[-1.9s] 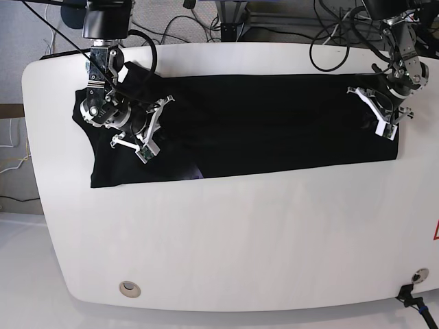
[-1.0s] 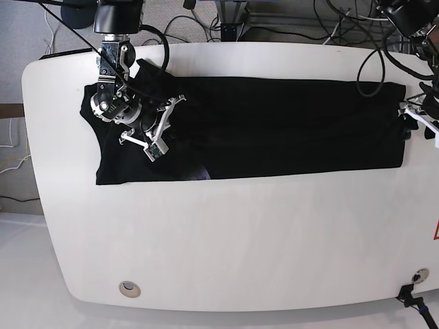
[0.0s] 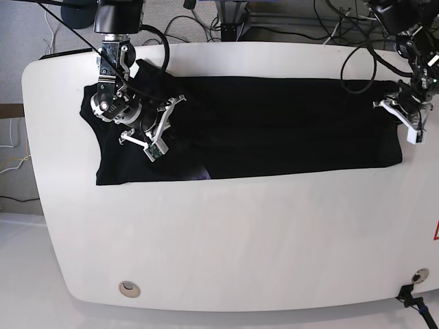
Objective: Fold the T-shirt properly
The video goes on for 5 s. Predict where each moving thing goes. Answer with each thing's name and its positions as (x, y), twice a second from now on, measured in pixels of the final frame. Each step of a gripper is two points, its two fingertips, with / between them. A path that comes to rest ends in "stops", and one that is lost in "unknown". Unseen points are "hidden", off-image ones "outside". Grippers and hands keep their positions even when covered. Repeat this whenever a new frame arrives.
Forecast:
black T-shirt: (236, 127) (214, 127) (199, 127) (197, 127) (196, 128) (192, 130) (196, 131) (198, 131) (200, 131) (216, 132) (242, 133)
robot's left gripper: (388, 131)/(386, 131) (293, 129)/(291, 128) (241, 136)/(239, 135) (224, 143)/(203, 124) (276, 163)/(260, 147) (277, 144)/(276, 143) (279, 143)/(278, 143) stops
robot's right gripper: (175, 132)/(175, 132) (175, 132)/(175, 133) (175, 132)/(175, 133) (175, 132)/(175, 133) (174, 137)/(174, 138) (142, 175)/(121, 184) (81, 149)/(62, 142) (118, 152)/(100, 146) (123, 146)/(121, 146) (175, 161)/(172, 162) (245, 161)/(243, 163)

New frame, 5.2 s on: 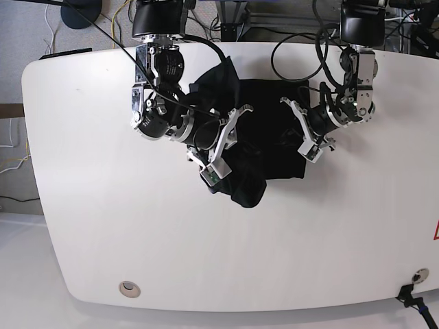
black T-shirt: (250, 132) (272, 136) (279, 138) (279, 138) (280, 138) (282, 138) (283, 138) (283, 141) (281, 147) (280, 151) (269, 155)
robot's left gripper: (282, 144)/(282, 144) (318, 160)/(299, 149) (340, 180)/(318, 168) (334, 143)/(333, 143) (327, 141)/(326, 141) (360, 196)/(359, 195) (324, 146)/(324, 146) (308, 122)/(308, 122) (315, 171)/(315, 171) (306, 155)/(306, 155) (299, 160)/(299, 160)
robot's right gripper: (258, 154)/(255, 155) (270, 150)/(251, 162) (229, 170)/(208, 183) (202, 161)/(181, 172) (275, 155)/(255, 169) (305, 161)/(285, 172) (273, 206)/(261, 211) (255, 177)/(255, 177) (228, 139)/(228, 139) (243, 177)/(243, 177) (228, 154)/(227, 154)

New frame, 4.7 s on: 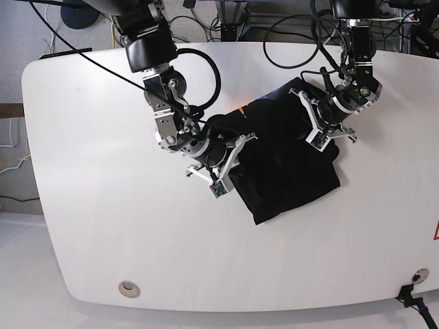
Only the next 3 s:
black T-shirt: (280, 151) (262, 158) stops
robot's left gripper: (300, 142)/(300, 142) (296, 163)/(296, 163) (301, 167)/(301, 167) (310, 112)/(310, 112) (322, 24)/(322, 24) outside (313, 1)/(312, 1)
robot's right gripper: (246, 180)/(245, 180) (221, 149)/(220, 149) (175, 181)/(174, 181) (135, 113)/(135, 113) (139, 15)/(138, 15) outside outside

